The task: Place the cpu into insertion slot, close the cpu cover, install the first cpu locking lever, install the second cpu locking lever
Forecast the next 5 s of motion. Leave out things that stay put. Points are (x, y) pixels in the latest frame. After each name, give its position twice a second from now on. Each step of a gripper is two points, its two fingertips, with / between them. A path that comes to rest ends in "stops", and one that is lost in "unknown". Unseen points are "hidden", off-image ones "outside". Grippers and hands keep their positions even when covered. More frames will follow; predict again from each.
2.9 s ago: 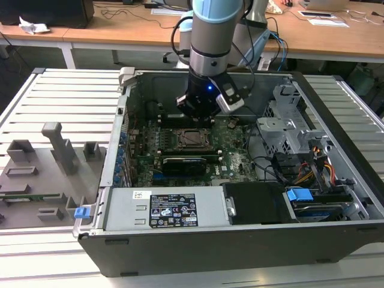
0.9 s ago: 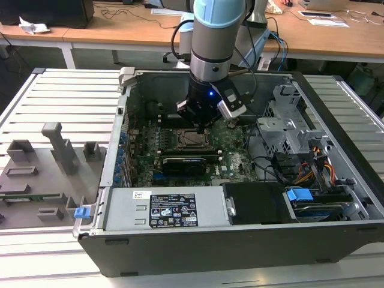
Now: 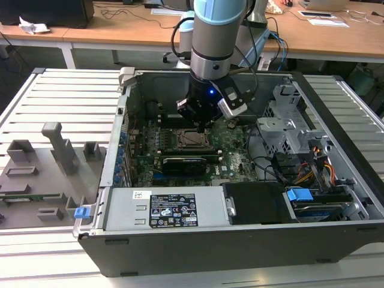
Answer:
gripper: (201, 131)/(201, 131) (201, 131)/(201, 131) (202, 133)/(201, 133) (202, 136)/(202, 136) (202, 138)/(202, 138) (202, 139)/(201, 139) (201, 142)/(201, 142) (196, 143)/(196, 143) (190, 144)/(189, 144) (188, 147)/(187, 147) (186, 149)/(186, 149)

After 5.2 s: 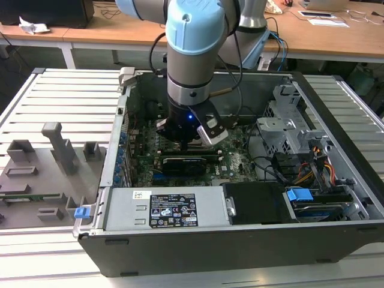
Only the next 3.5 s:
gripper: (185, 148)/(184, 148) (182, 148)/(182, 148) (179, 149)/(179, 149) (178, 150)/(178, 150) (177, 149)/(177, 149) (177, 148)/(177, 148) (177, 147)/(177, 147) (177, 144)/(177, 144)

